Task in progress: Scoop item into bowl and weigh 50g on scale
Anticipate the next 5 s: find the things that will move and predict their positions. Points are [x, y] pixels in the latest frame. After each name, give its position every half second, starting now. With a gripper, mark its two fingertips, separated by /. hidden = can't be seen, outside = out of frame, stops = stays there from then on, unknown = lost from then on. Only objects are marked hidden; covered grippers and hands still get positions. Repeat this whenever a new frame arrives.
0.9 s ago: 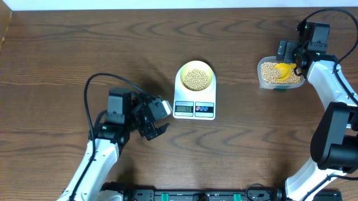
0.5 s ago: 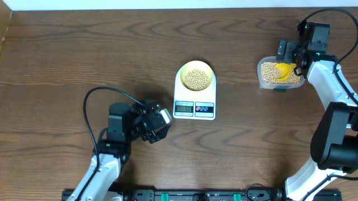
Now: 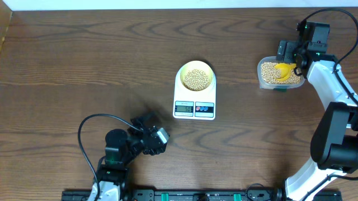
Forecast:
yellow plastic scoop: [290, 70] [290, 70] [290, 70] [290, 70] [290, 70] [290, 70] [290, 70] [289, 75] [288, 78] stops
robot's left gripper: [154, 112]/[168, 134] [143, 114]/[161, 133] [122, 110]/[149, 121] [117, 110]/[146, 118] stops
robot's right gripper: [282, 48]/[310, 51] [282, 48]/[310, 51] [282, 48]/[310, 51] [282, 48]/[310, 51] [282, 48]/[310, 51] [282, 48]/[310, 51] [282, 48]/[310, 51] [279, 76]/[307, 79] [281, 109]/[312, 113] [255, 86]/[284, 81] [252, 95]/[282, 88]

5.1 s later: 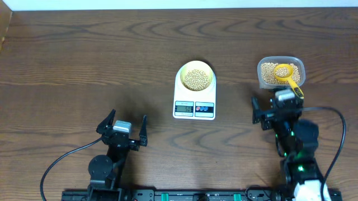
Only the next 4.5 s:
robot's right gripper: [253, 98]/[283, 91] [254, 111]/[283, 105] [258, 115]/[289, 109] stops

